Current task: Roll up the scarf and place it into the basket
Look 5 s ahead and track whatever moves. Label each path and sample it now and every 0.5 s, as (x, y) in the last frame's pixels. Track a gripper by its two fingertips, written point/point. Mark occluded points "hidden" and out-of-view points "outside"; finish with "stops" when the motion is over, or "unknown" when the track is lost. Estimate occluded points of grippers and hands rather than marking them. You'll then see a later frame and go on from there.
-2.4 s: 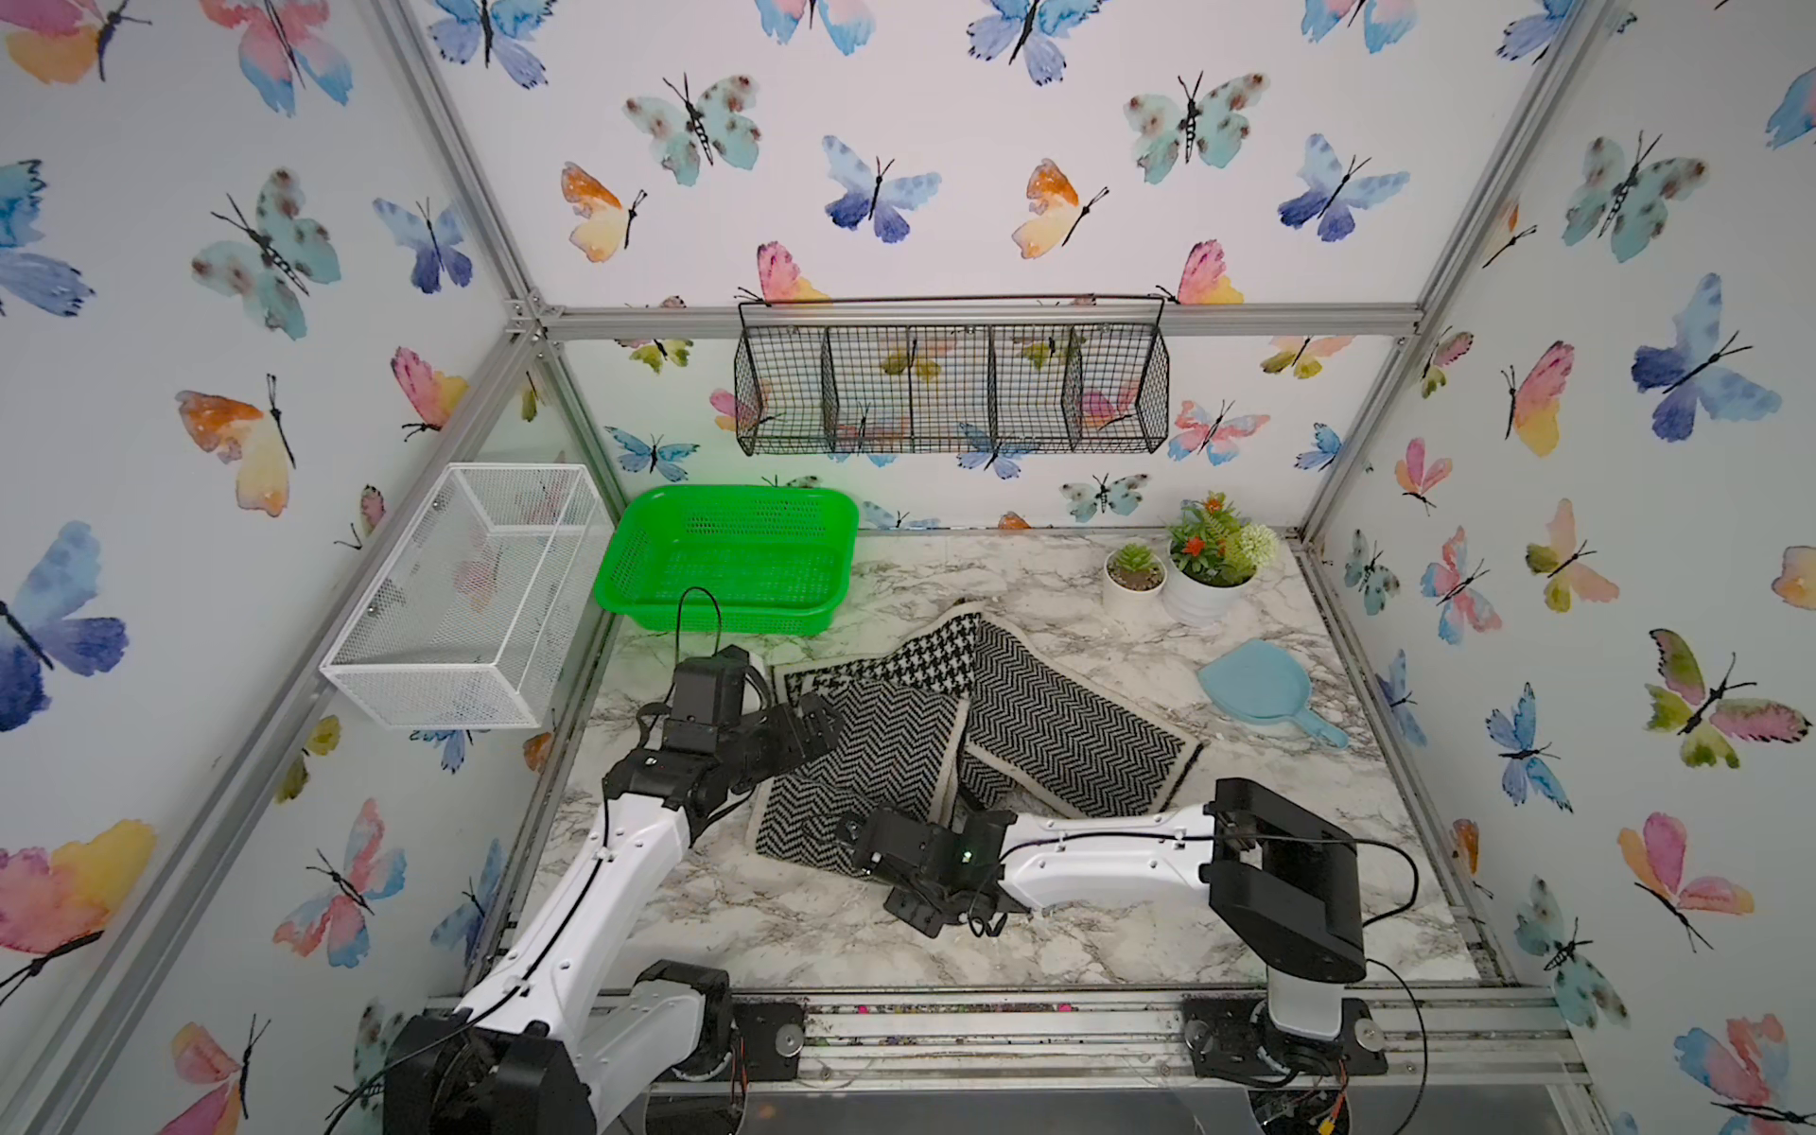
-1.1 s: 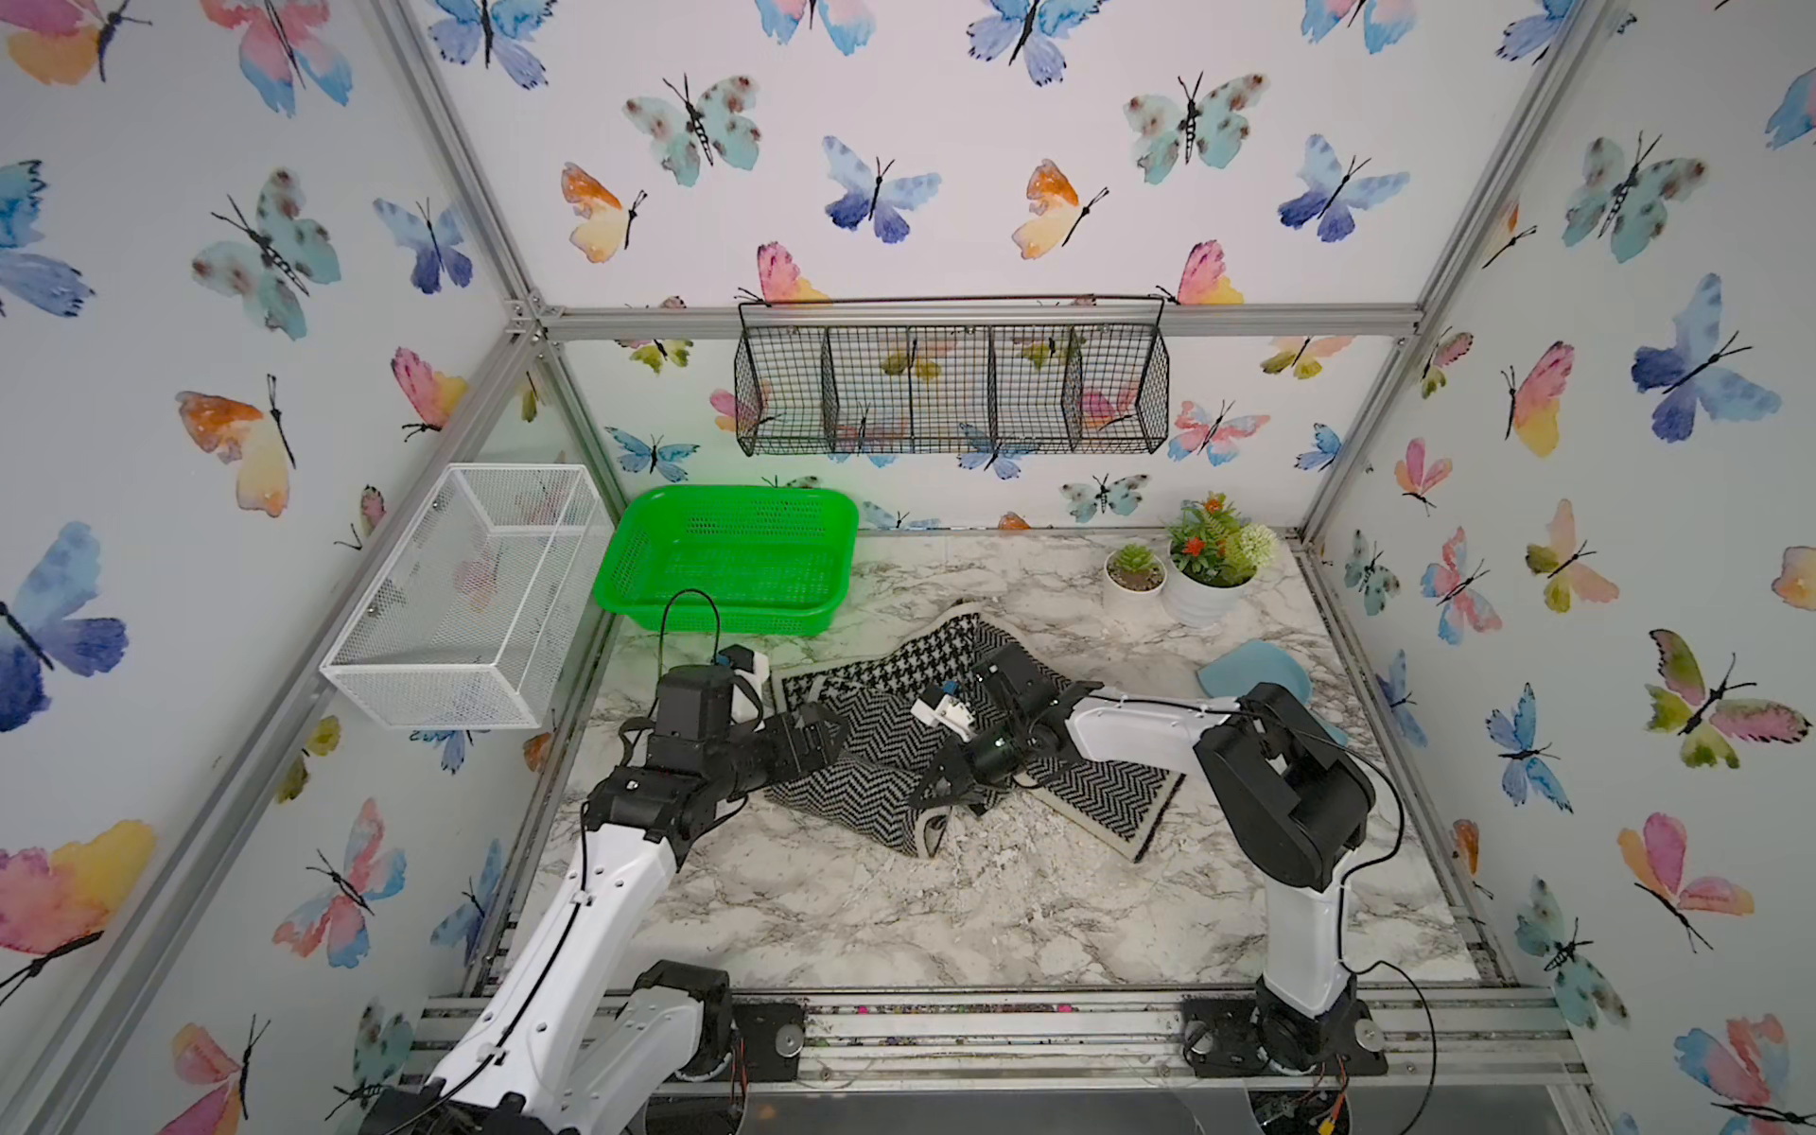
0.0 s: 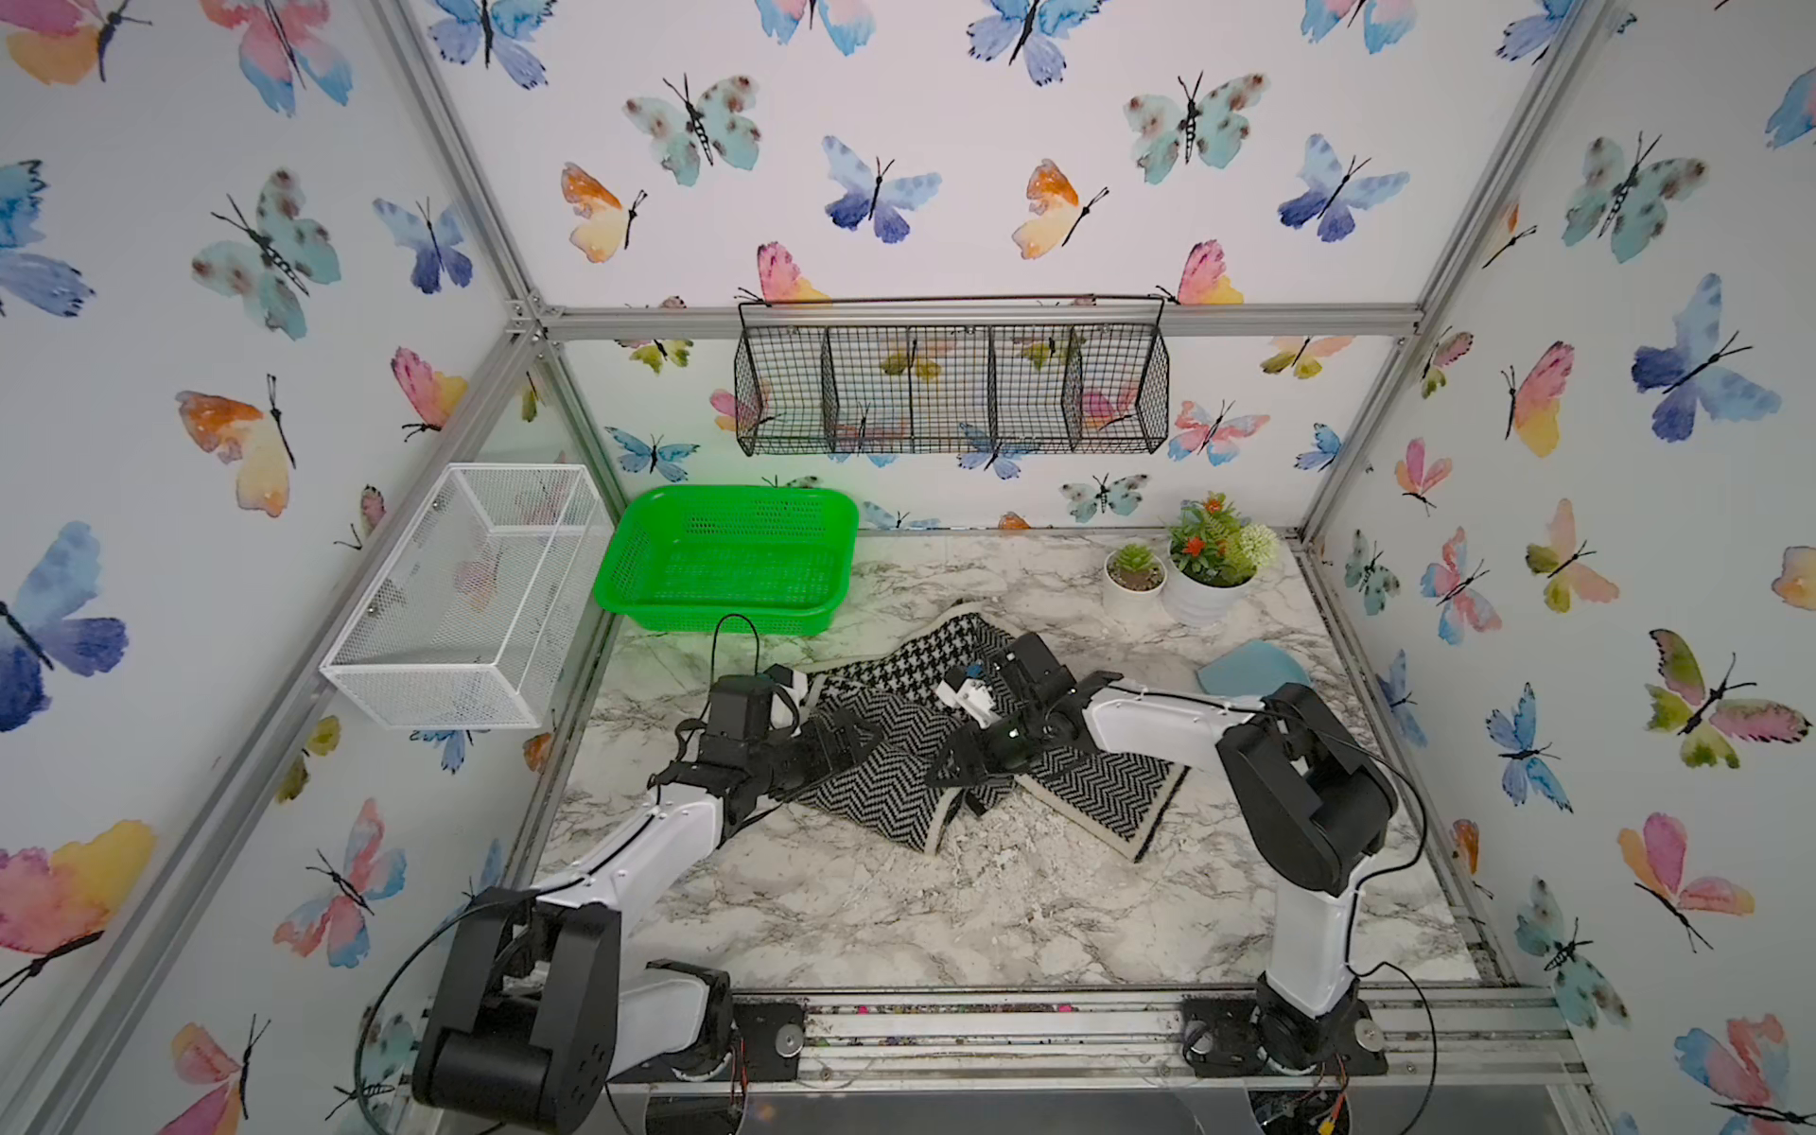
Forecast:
black-and-white zigzag scarf: (882, 763) (871, 755) (874, 752) (874, 749) (877, 712) (881, 705) (880, 706) (884, 707) (888, 705) (892, 704) (902, 704)
robot's left gripper: (833, 762)/(882, 735) (837, 752)/(886, 723) (841, 750)/(889, 721) (839, 748)/(887, 719) (803, 682)/(860, 659) (795, 700)/(854, 677) (817, 753)/(869, 729) (856, 747)/(903, 723) (873, 760)/(917, 732) (889, 758)/(932, 730) (917, 727)/(928, 719)
robot's right gripper: (927, 778)/(944, 776) (874, 823)/(917, 776) (908, 845)/(947, 791) (927, 814)/(932, 808) (922, 754)/(929, 748) (931, 743)/(937, 741) (930, 750)/(936, 751) (939, 755)/(944, 757) stops

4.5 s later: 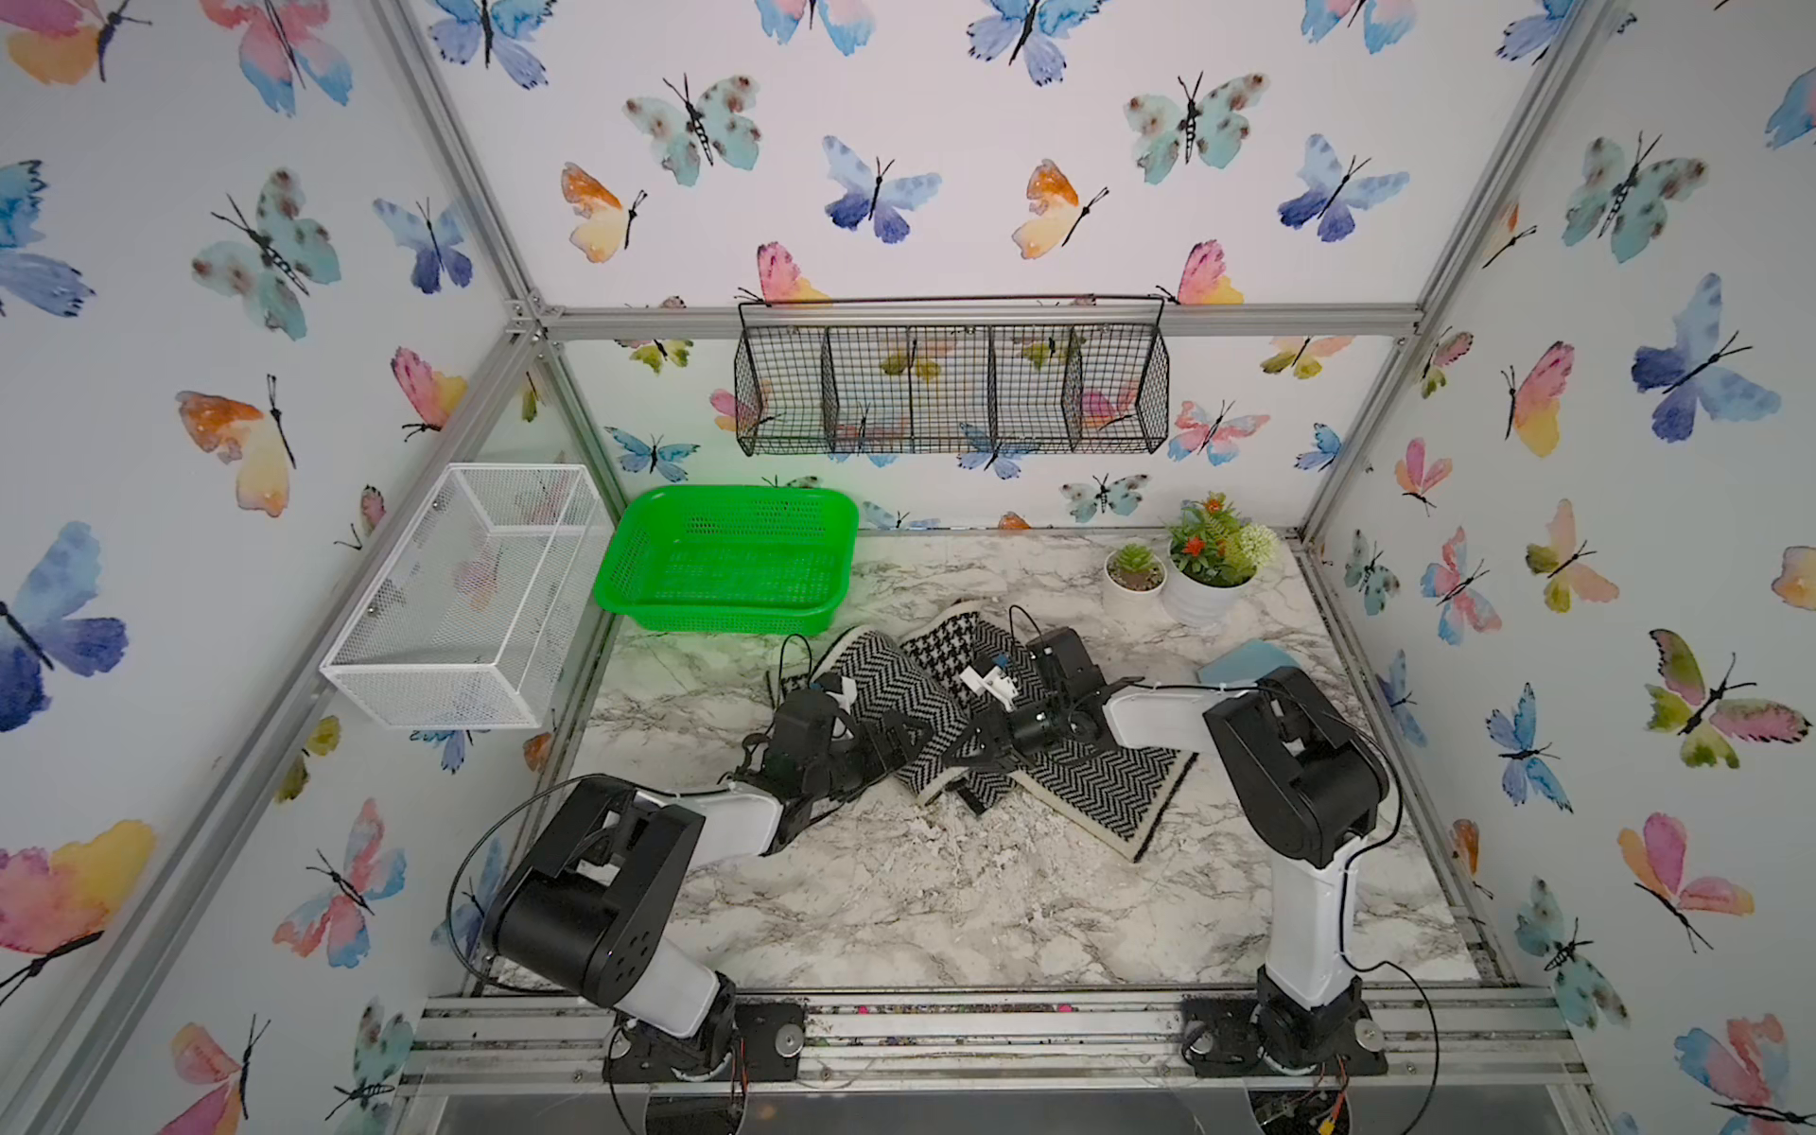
black-and-white zigzag scarf: (891, 704) (902, 704) (908, 635) (818, 513) (772, 532) (749, 553) (734, 571) (719, 589) (706, 592) stops
robot's left gripper: (888, 760)/(931, 731) (913, 730)/(931, 718) (922, 646)/(926, 644) (818, 506)/(823, 504) (775, 529)/(779, 527) (731, 540)/(734, 537) (717, 576)/(721, 572) (705, 607)/(747, 562) (742, 620)/(791, 574) (774, 743)/(833, 700) (770, 783)/(826, 744)
robot's right gripper: (943, 757)/(947, 760) (943, 760)/(948, 763) (935, 709)/(965, 712) (981, 692)/(1023, 679) (987, 709)/(1031, 697) (977, 719)/(1021, 711) (968, 715)/(1011, 708) (973, 711)/(1023, 705) (989, 705)/(1044, 701) (1069, 726)/(1133, 735) (1124, 762)/(1188, 786)

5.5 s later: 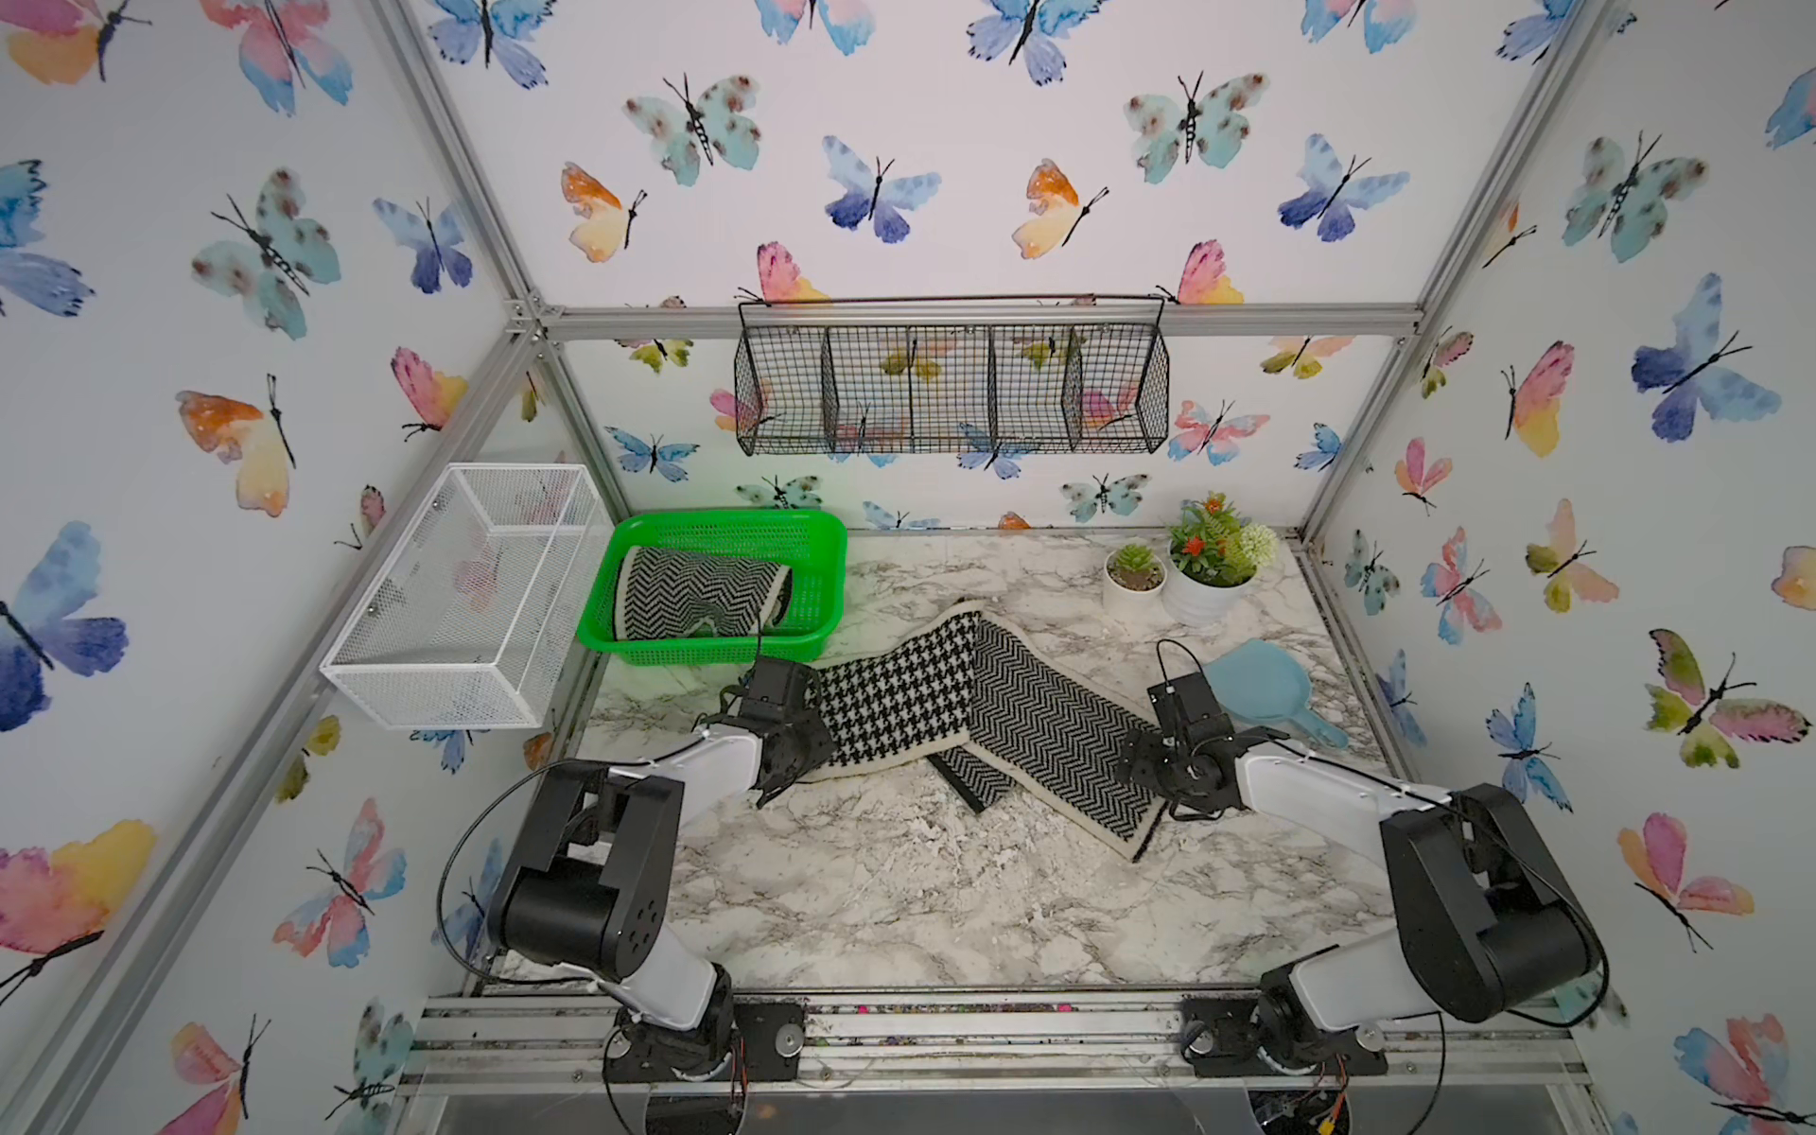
long houndstooth and herringbone scarf: (999, 724) (1013, 718) (1027, 712) (1099, 689) (1149, 673) (1157, 669) (1141, 687) (1129, 687) (1132, 690) (1139, 702) (1117, 710)
robot's left gripper: (804, 758)/(821, 747) (821, 751)/(823, 750) (814, 732)/(816, 731) (757, 718)/(760, 716) (671, 733)/(673, 731) (663, 743)/(678, 733) (752, 776)/(822, 744) (1000, 730)/(1069, 719) (1155, 742)/(1228, 742) (1261, 788)/(1339, 801) (1123, 753)/(1195, 758)
robot's right gripper: (1122, 760)/(1175, 781) (1150, 770)/(1151, 770) (1249, 711)/(1250, 712) (1390, 588)/(1391, 589) (1592, 395)/(1593, 396) (1573, 372)/(1573, 373) (1504, 391)/(1504, 392) (1489, 406)/(1490, 407) (1487, 404)/(1487, 405) (1473, 408)/(1473, 409) (1426, 431)/(1426, 432)

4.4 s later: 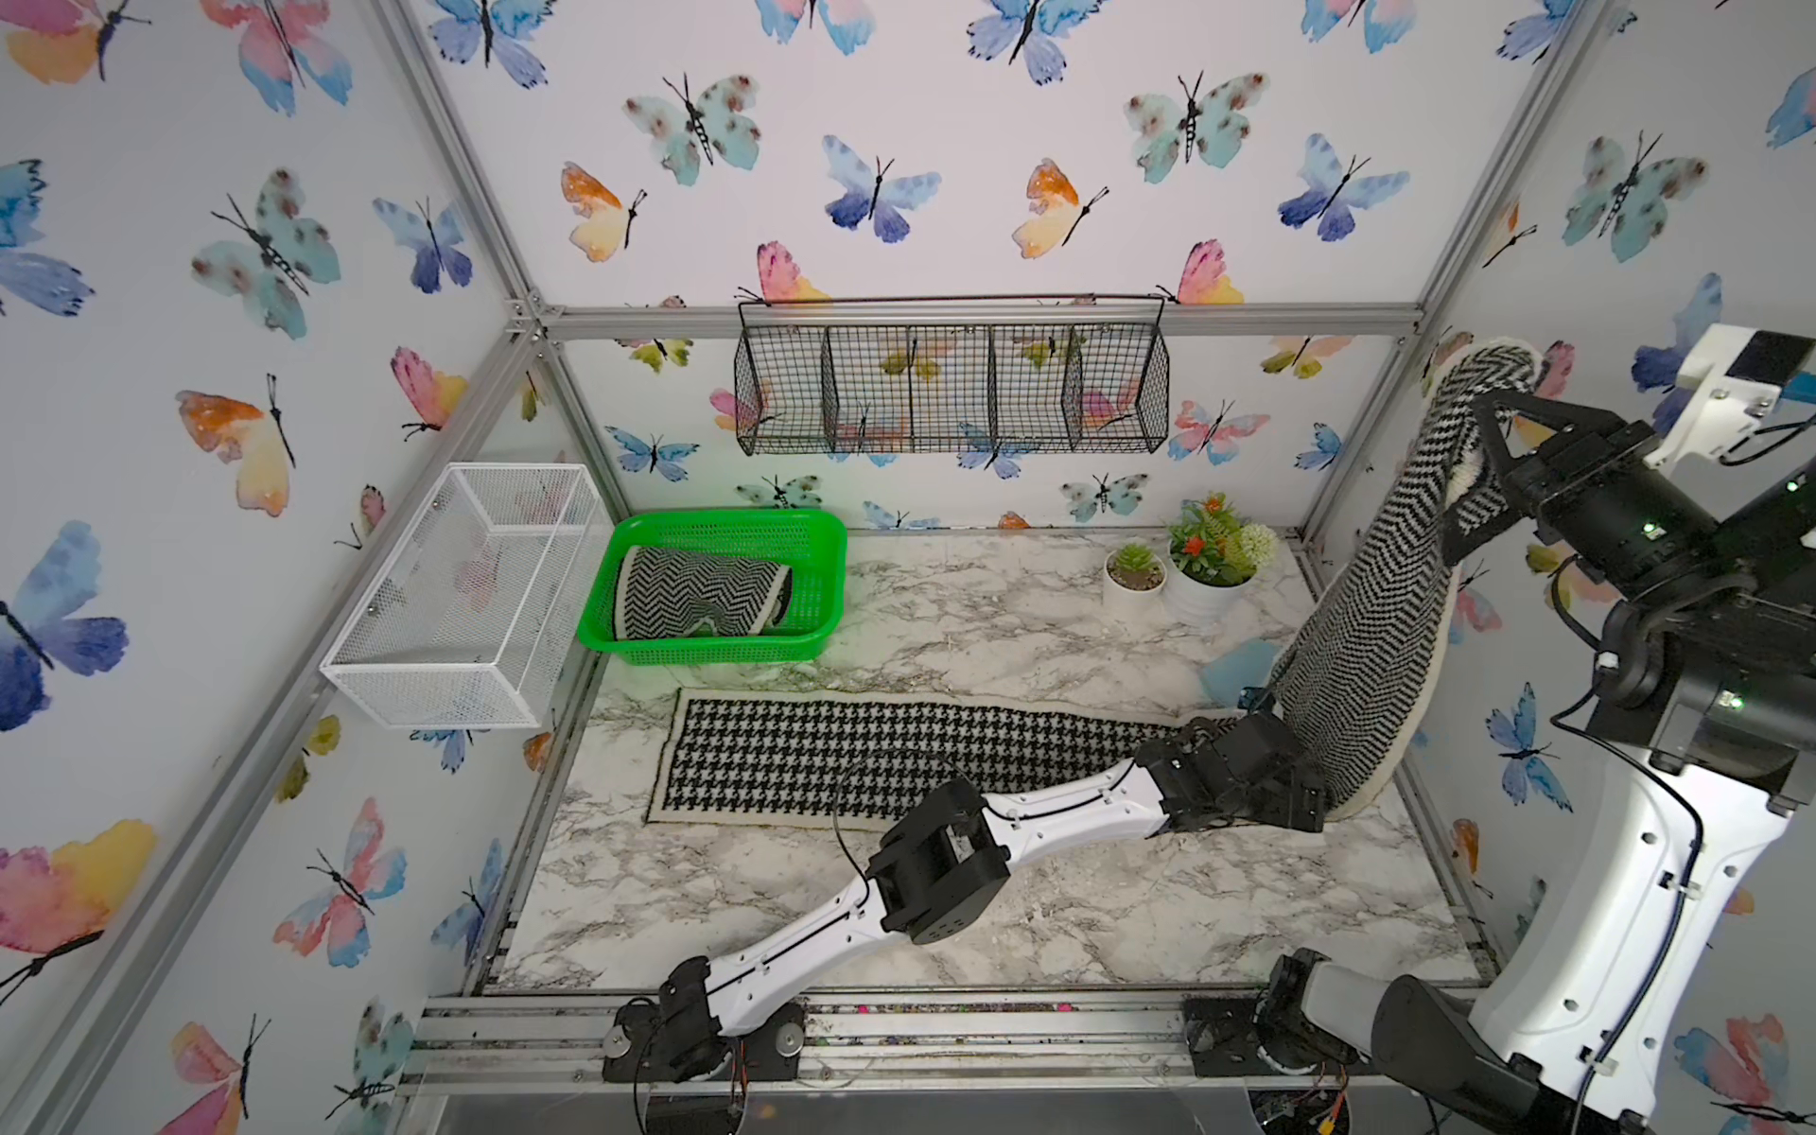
long houndstooth and herringbone scarf: (1144, 701) (1122, 708) (1100, 716) (1078, 724) (1049, 723) (1019, 722) (995, 722) (990, 729) (974, 741) (966, 746) (957, 750)
robot's left gripper: (1247, 780)/(1325, 792) (1146, 774)/(1218, 782) (1031, 712)/(1099, 706) (994, 707)/(1060, 699) (944, 707)/(1008, 696) (916, 731)/(980, 720) (968, 752)/(1033, 748) (998, 758)/(1064, 755) (966, 769)/(1031, 762) (864, 747)/(927, 728) (832, 748)/(896, 728)
robot's right gripper: (1485, 406)/(1485, 406) (1428, 427)/(1428, 428) (1410, 454)/(1410, 455) (1310, 445)/(1310, 445) (1137, 465)/(1138, 465) (1081, 499)/(1082, 499) (1189, 463)/(1190, 463) (1137, 504)/(1138, 504) (1068, 567)/(1069, 567) (994, 584)/(995, 585) (941, 601)/(942, 602)

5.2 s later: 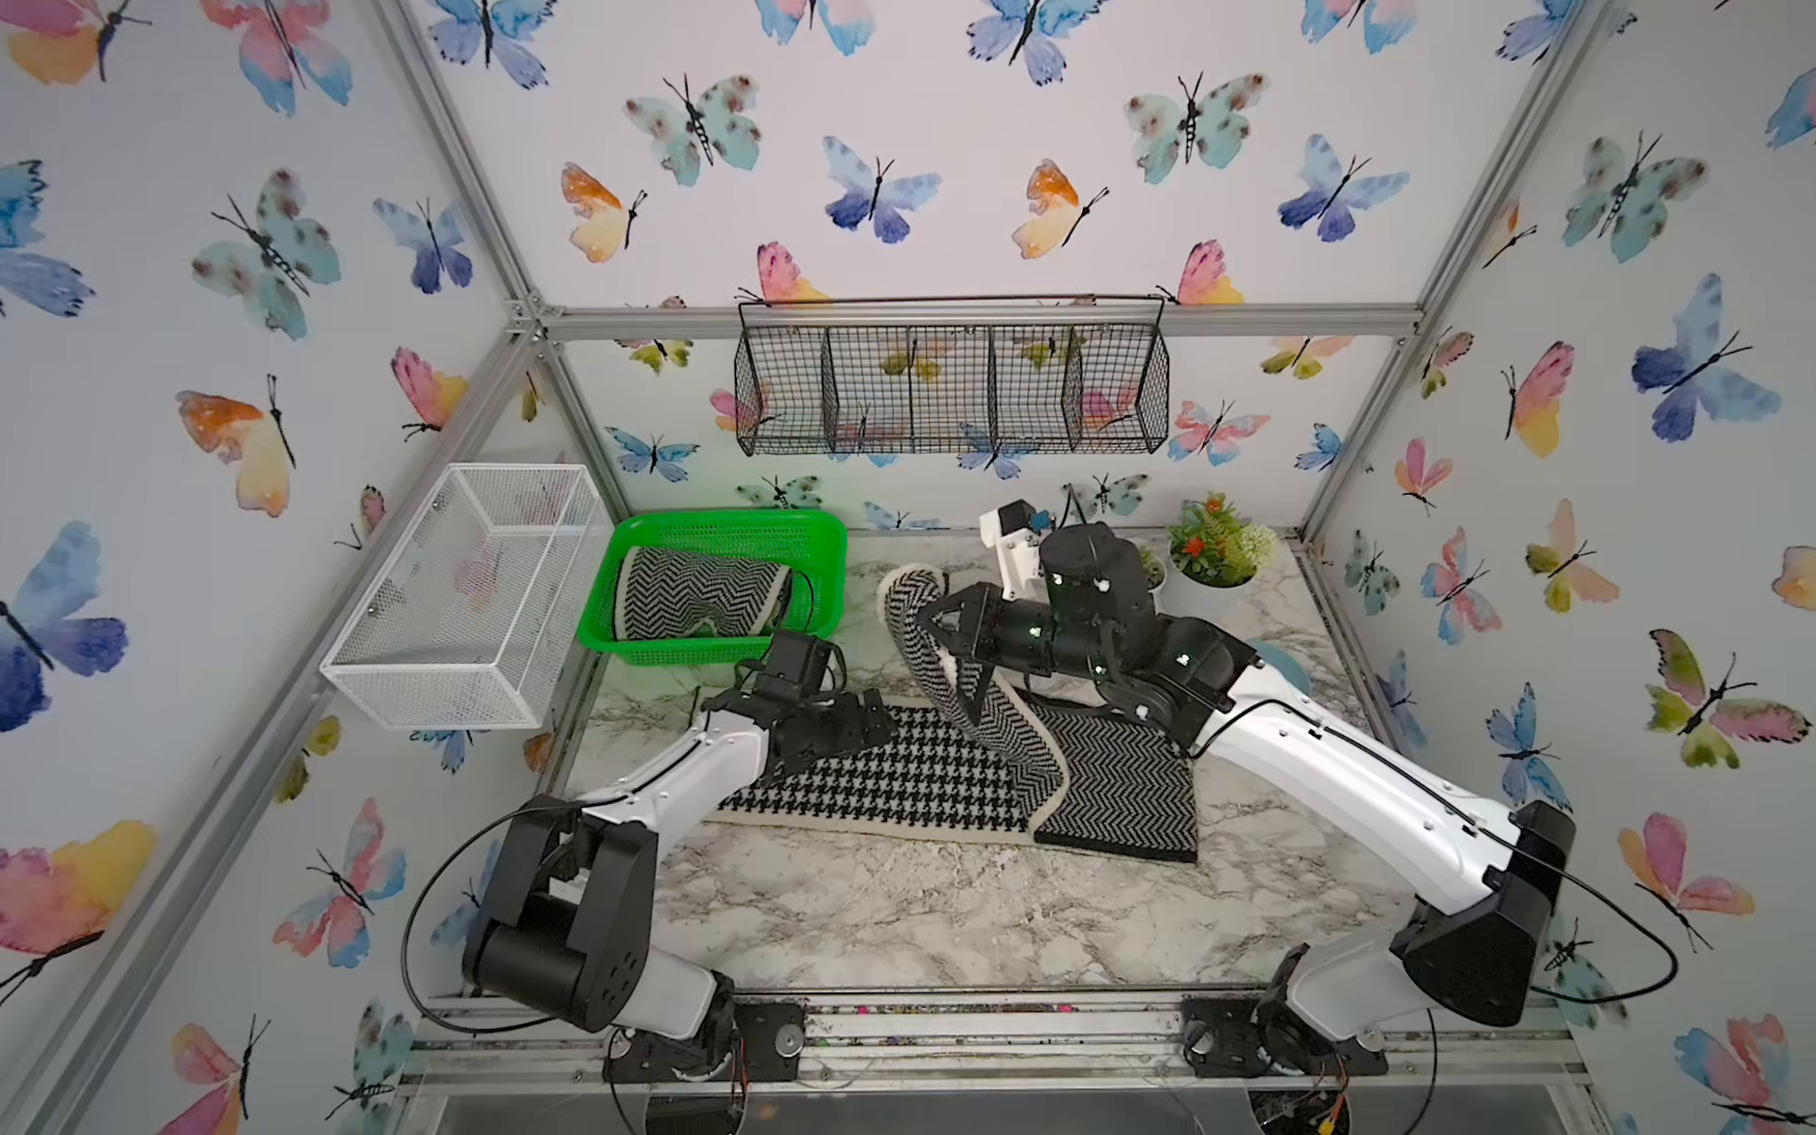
robot's left gripper: (827, 744)/(890, 724) (844, 724)/(905, 705) (875, 696)/(930, 675) (835, 702)/(886, 672) (813, 695)/(862, 662) (774, 704)/(823, 666) (739, 724)/(793, 683) (693, 773)/(747, 722) (675, 794)/(730, 739) (738, 751)/(794, 707) (806, 728)/(864, 693)
robot's right gripper: (918, 619)/(919, 619) (882, 618)/(883, 618) (860, 635)/(861, 635) (826, 656)/(827, 656) (814, 669)/(814, 669) (797, 678)/(797, 678) (789, 698)/(789, 699) (776, 700)/(776, 701) (768, 685)/(795, 712) (1025, 619)/(1086, 638) (1156, 768)/(1212, 791)

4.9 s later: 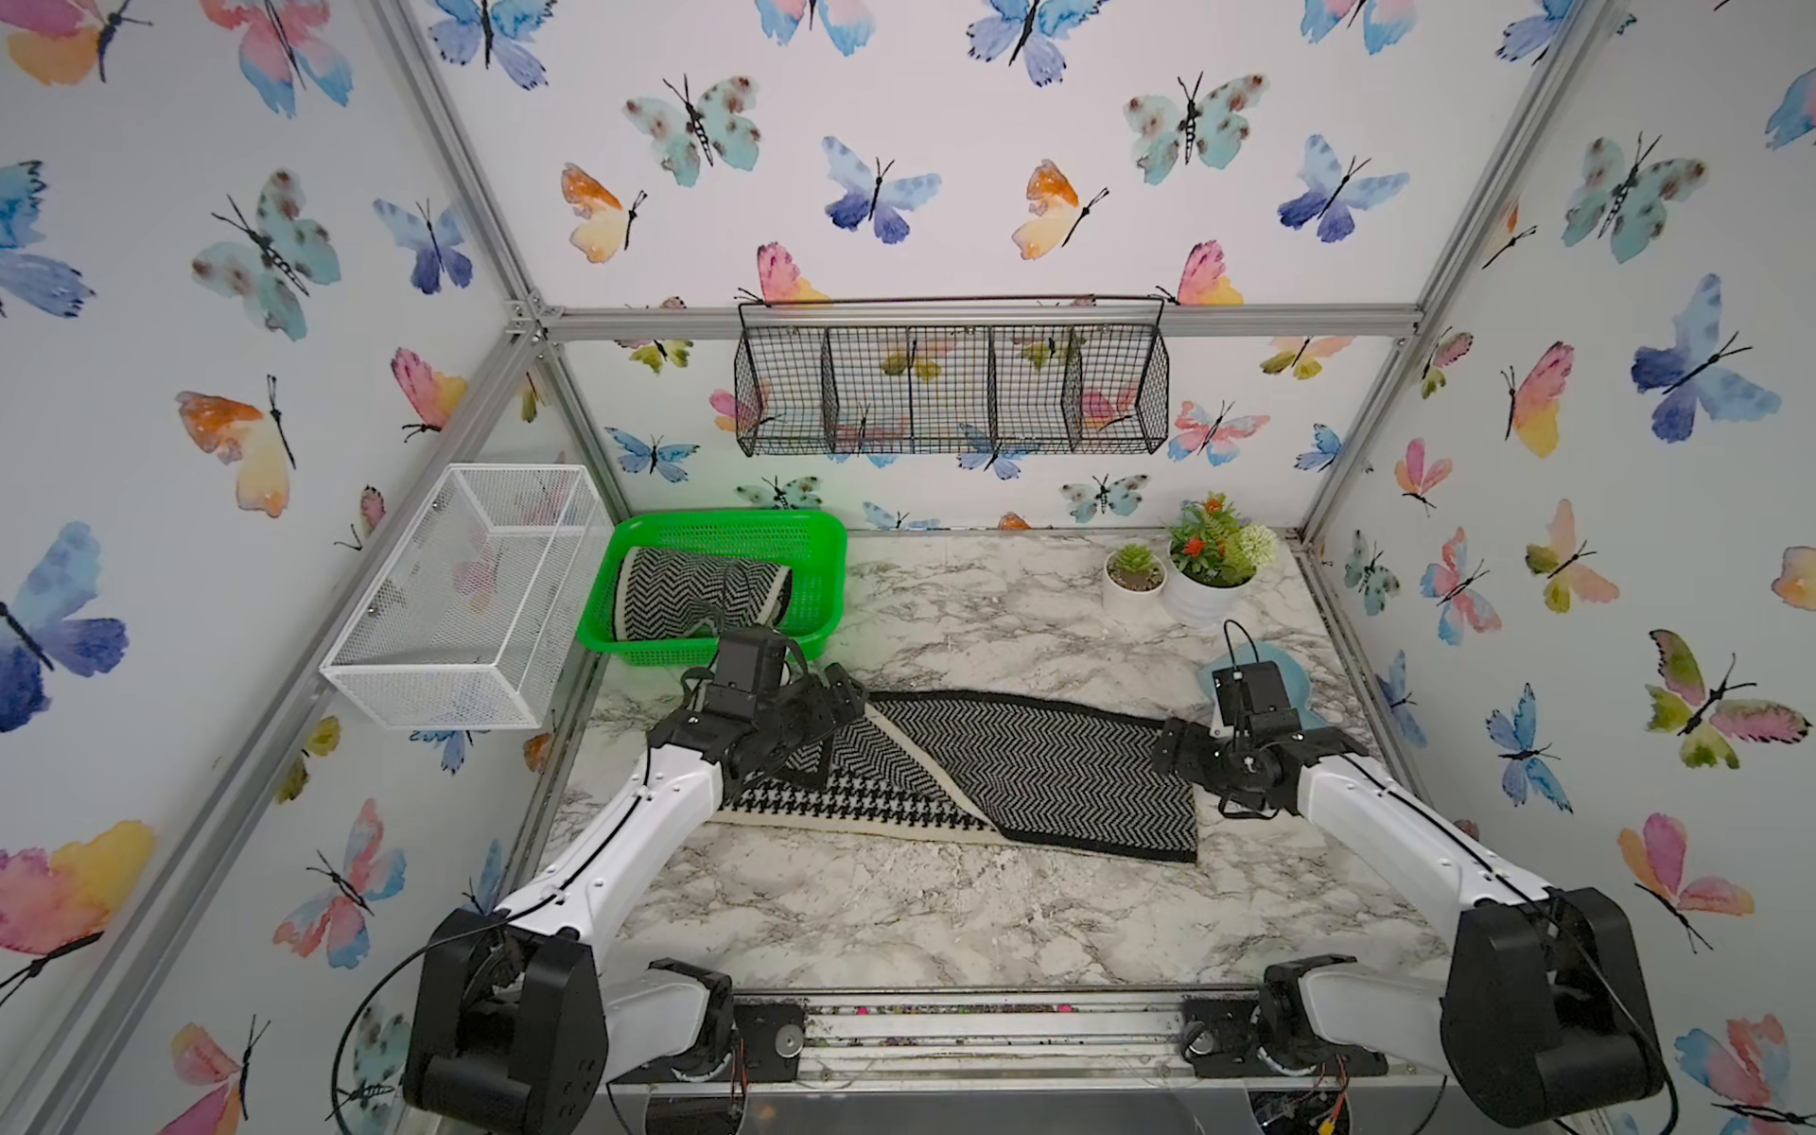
long houndstooth and herringbone scarf: (939, 769) (939, 769) (989, 759) (1053, 755) stops
robot's left gripper: (804, 727)/(862, 691) (811, 729)/(869, 694) (833, 741)/(892, 708) (836, 761)/(896, 729) (865, 724)/(867, 723) (821, 715)/(825, 713) (779, 751)/(833, 713) (832, 791)/(879, 764) (868, 813)/(908, 796) (864, 818)/(900, 804) (871, 816)/(896, 807)
robot's right gripper: (1156, 748)/(1216, 772) (1162, 792)/(1180, 800) (1257, 714)/(1258, 714) (1289, 710)/(1291, 711) (1281, 718)/(1282, 718) (1286, 711)/(1287, 712) (1290, 703)/(1291, 703) (1283, 699)/(1284, 700) (1281, 697)/(1282, 698) (1274, 703)/(1275, 703) (1270, 707)/(1271, 708)

